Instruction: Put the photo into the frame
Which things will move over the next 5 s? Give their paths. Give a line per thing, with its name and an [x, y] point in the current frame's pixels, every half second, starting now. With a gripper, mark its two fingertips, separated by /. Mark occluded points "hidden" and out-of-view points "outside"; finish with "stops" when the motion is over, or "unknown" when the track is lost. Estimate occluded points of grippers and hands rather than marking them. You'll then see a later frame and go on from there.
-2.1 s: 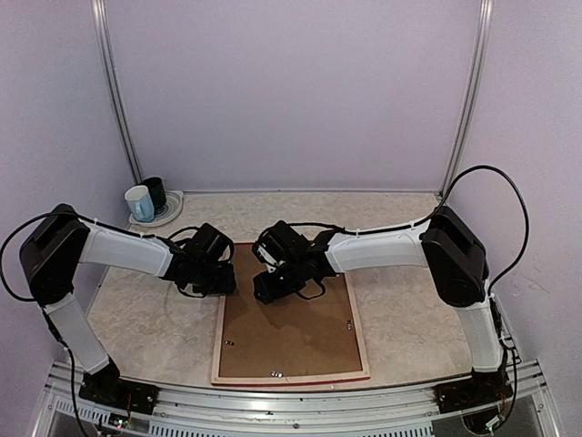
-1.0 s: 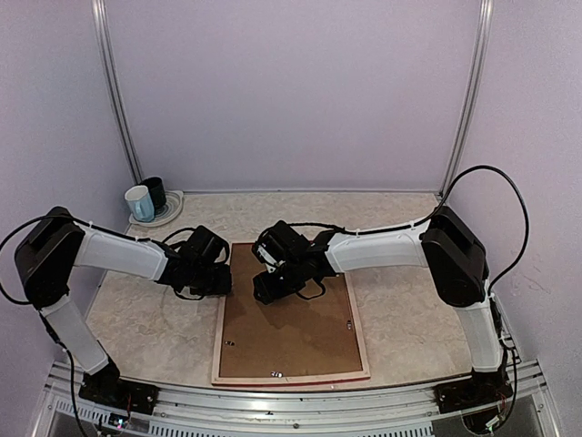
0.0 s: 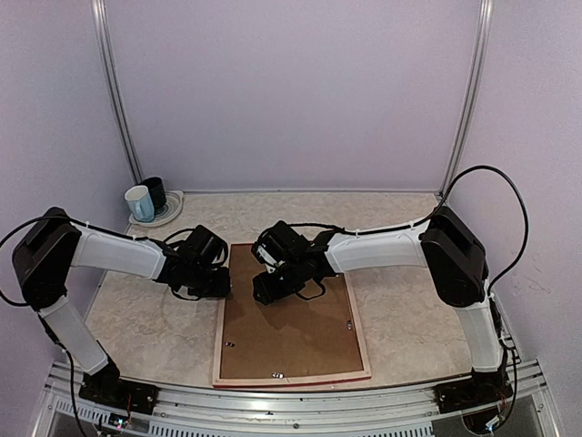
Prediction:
robot's left gripper: [221, 289]/[228, 289] [223, 284]/[229, 283] [223, 283]/[229, 282] [223, 282]/[233, 279] [225, 258]/[245, 252] [204, 305]/[237, 303] [201, 331]/[236, 331] [202, 336]/[237, 336] [205, 335]/[239, 334] [207, 329]/[242, 328] [209, 332]/[237, 330]
robot's right gripper: [255, 298]/[273, 291] [254, 297]/[271, 291] [252, 298]/[269, 292] [252, 295]/[269, 289] [262, 291]/[286, 282] [319, 266]/[350, 258] [340, 280]/[360, 275] [346, 287]/[355, 285] stops

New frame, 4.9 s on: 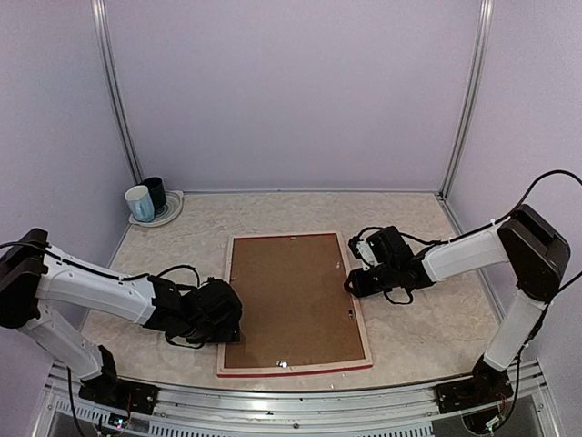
robot's left gripper: [210, 331]/[238, 329] [210, 336]/[235, 334] [215, 336]/[232, 334] [219, 336]/[230, 335] [217, 338]/[228, 337] [219, 337]/[227, 337] [219, 337]/[227, 337] [199, 310]/[229, 306] [190, 292]/[224, 286] [198, 297]/[227, 294] [198, 297]/[225, 296]
robot's right gripper: [345, 286]/[353, 284] [345, 286]/[354, 284] [345, 286]/[353, 284] [345, 285]/[353, 284] [344, 286]/[352, 284] [344, 286]/[352, 284] [344, 286]/[352, 284] [342, 285]/[350, 284] [337, 289]/[352, 285] [335, 264]/[356, 260] [325, 252]/[346, 250]

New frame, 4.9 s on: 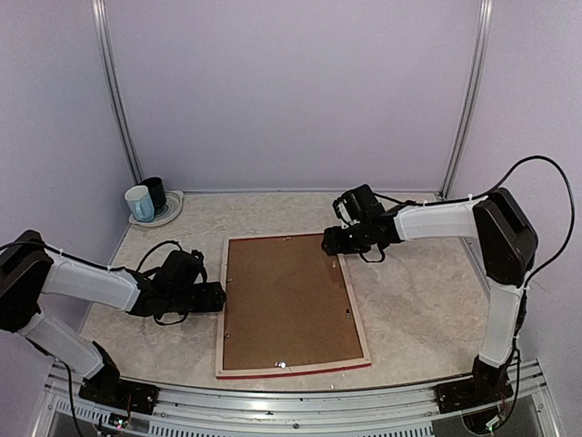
robot's left gripper: [198, 298]/[225, 296] [204, 296]/[229, 296] [211, 294]/[230, 294] [212, 294]/[231, 293] [212, 293]/[230, 292] [214, 293]/[231, 292] [215, 293]/[231, 292] [220, 292]/[228, 291] [225, 288]/[232, 288] [229, 287]/[237, 287] [231, 287]/[239, 287]
robot's right gripper: [323, 246]/[344, 245] [329, 257]/[348, 256] [331, 263]/[348, 262] [332, 263]/[345, 263] [334, 263]/[342, 262] [328, 264]/[339, 261] [333, 264]/[340, 262] [329, 263]/[341, 259] [335, 265]/[347, 260] [344, 267]/[354, 262] [345, 264]/[356, 259]

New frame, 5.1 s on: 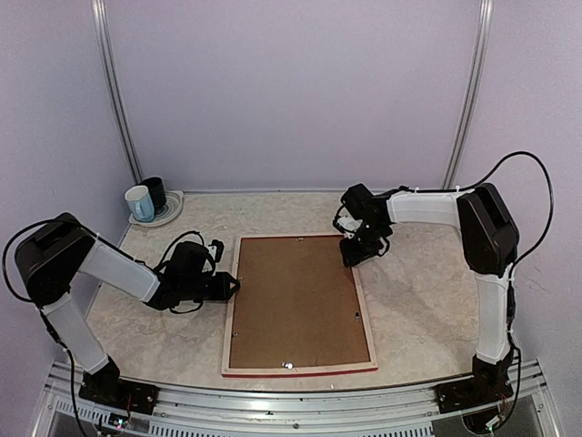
robot's right gripper: [345, 265]/[355, 260] [345, 266]/[356, 261] [345, 269]/[358, 263] [351, 271]/[361, 266] [353, 270]/[361, 266] [350, 270]/[361, 264] [348, 266]/[359, 260] [356, 260]/[377, 252] [352, 306]/[373, 297] [353, 321]/[374, 315] [356, 327]/[373, 322]

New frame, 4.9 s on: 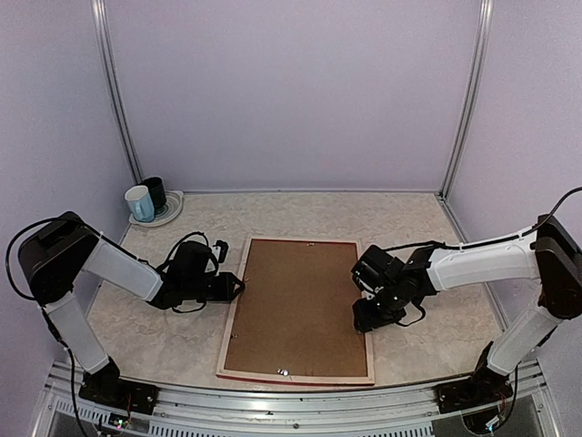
robot's left gripper: [236, 288]/[243, 288] [236, 288]/[243, 288] [235, 289]/[242, 288] [234, 289]/[241, 288] [234, 289]/[241, 289] [234, 289]/[239, 288] [234, 288]/[239, 288] [225, 291]/[240, 291] [206, 297]/[234, 295] [197, 351]/[224, 350] [206, 379]/[238, 381]
robot's right gripper: [355, 326]/[373, 321] [357, 327]/[369, 324] [359, 328]/[369, 326] [359, 329]/[369, 325] [349, 316]/[364, 310] [351, 320]/[366, 315] [358, 327]/[375, 321] [351, 315]/[377, 305] [353, 284]/[383, 276] [348, 250]/[376, 245] [349, 244]/[375, 241]

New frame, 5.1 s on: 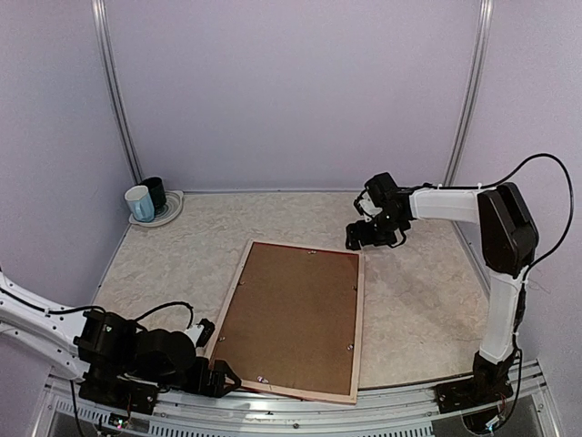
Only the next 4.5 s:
wooden picture frame with brown backing: [291, 316] [296, 309] [305, 297] [300, 296] [294, 295] stops
robot's left gripper: [207, 380]/[240, 384] [218, 370]/[250, 368] [217, 341]/[249, 336] [199, 310]/[231, 303] [198, 290]/[230, 283] [200, 273]/[230, 263] [191, 286]/[221, 274] [201, 300]/[230, 288] [208, 283]/[236, 270] [198, 282]/[226, 273]
robot's right gripper: [348, 246]/[373, 242] [342, 246]/[367, 243] [351, 245]/[374, 242] [361, 260]/[384, 258] [366, 279]/[390, 279] [364, 301]/[389, 300] [368, 283]/[395, 284] [361, 280]/[383, 281] [362, 297]/[381, 299] [362, 298]/[383, 298]

